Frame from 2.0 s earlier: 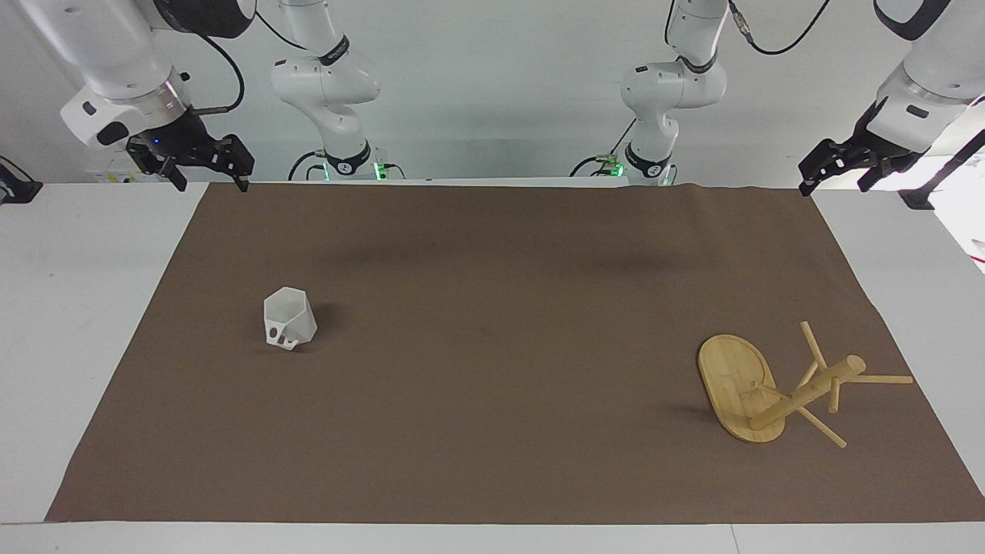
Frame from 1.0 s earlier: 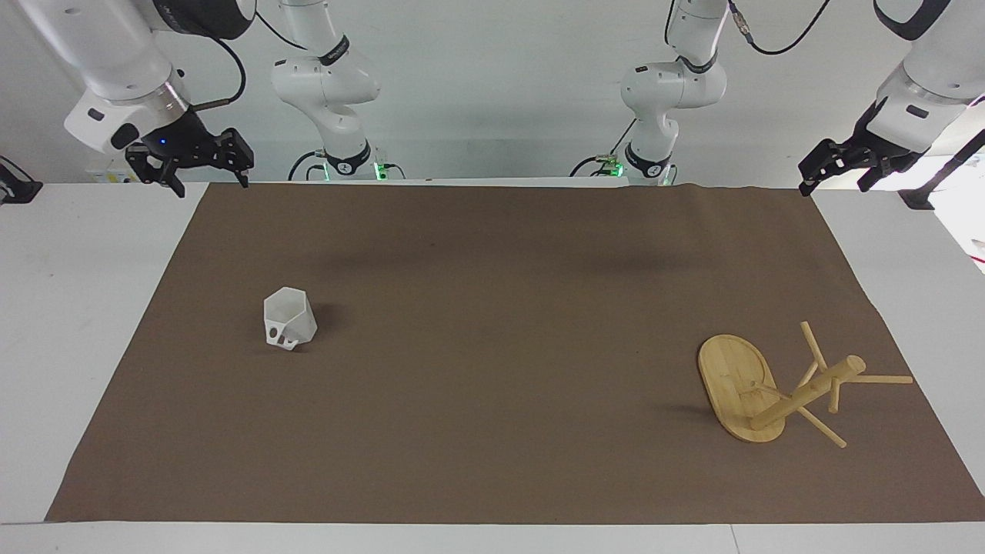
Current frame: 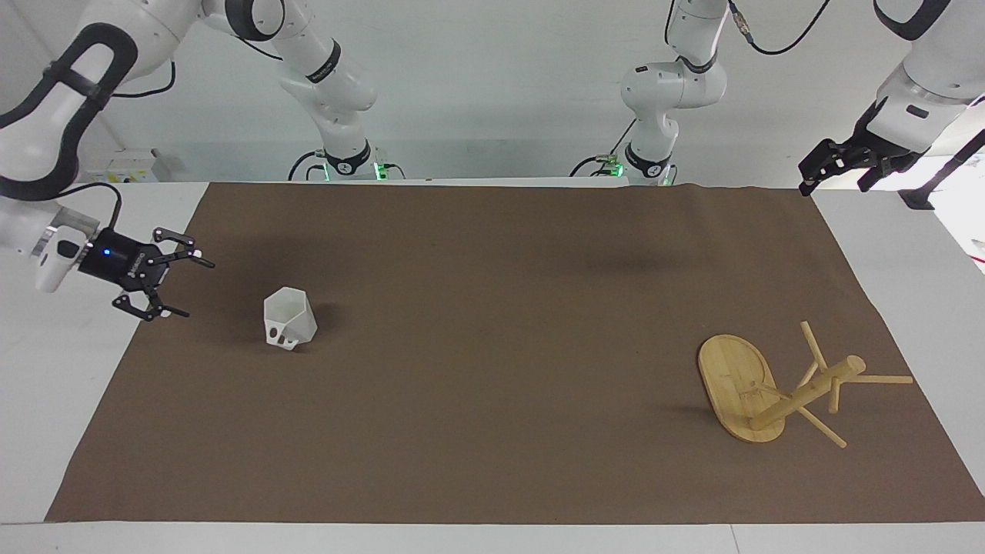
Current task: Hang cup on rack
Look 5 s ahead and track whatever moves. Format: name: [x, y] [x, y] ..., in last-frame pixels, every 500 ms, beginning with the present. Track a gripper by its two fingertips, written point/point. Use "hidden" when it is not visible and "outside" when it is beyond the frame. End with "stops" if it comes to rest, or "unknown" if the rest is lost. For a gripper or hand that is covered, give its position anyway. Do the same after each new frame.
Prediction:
white faceted cup: [289, 319] [289, 319] [289, 319] [289, 319] [289, 318] [293, 317] [311, 314] [403, 315] [498, 301] [550, 285] [564, 278]
robot's left gripper: [809, 190]/[863, 184] [809, 190]/[863, 184] [809, 190]/[863, 184] [809, 190]/[863, 184] [809, 190]/[863, 184] [809, 190]/[863, 184] [809, 190]/[863, 184] [808, 190]/[863, 184] [804, 175]/[860, 169] [681, 225]/[732, 216] [603, 242]/[651, 235]
robot's right gripper: [189, 314]/[213, 269] [239, 329]/[255, 288] [261, 337]/[276, 300] [275, 335]/[288, 299] [288, 338]/[300, 301] [299, 338]/[310, 301] [324, 334]/[330, 304] [418, 339]/[421, 305] [512, 326]/[513, 290] [559, 308]/[556, 274] [572, 302]/[570, 269]

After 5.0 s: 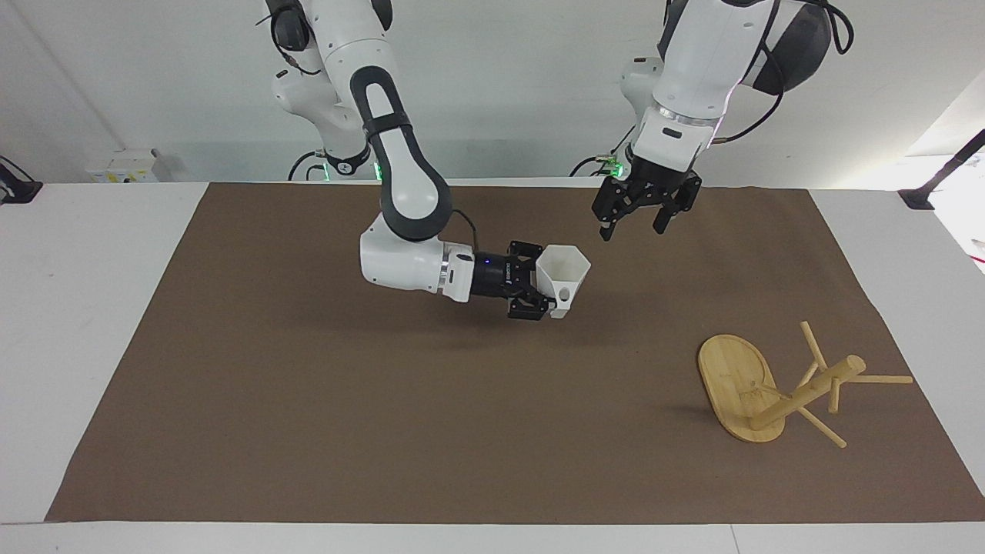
white faceted cup: [563, 279] [568, 277] [568, 277] [571, 279] [587, 314] [663, 338] [719, 357] [726, 376] [741, 387] [753, 397] [757, 400]
robot's left gripper: [604, 241]/[652, 234] [586, 261]/[633, 254] [578, 268]/[599, 264] [584, 270]/[587, 269] [594, 299]/[596, 299] [666, 325]/[667, 325] [716, 349]/[717, 349] [731, 361]/[732, 361] [743, 370]/[743, 369] [741, 375]/[748, 365] [779, 329]/[790, 305]
robot's right gripper: [572, 302]/[569, 269] [574, 302]/[572, 268] [575, 301]/[572, 268] [576, 302]/[574, 269] [555, 312]/[555, 269] [452, 323]/[451, 281] [312, 324]/[318, 280] [217, 296]/[249, 254] [191, 252]/[243, 229] [176, 200]/[232, 196] [176, 191]/[233, 191]

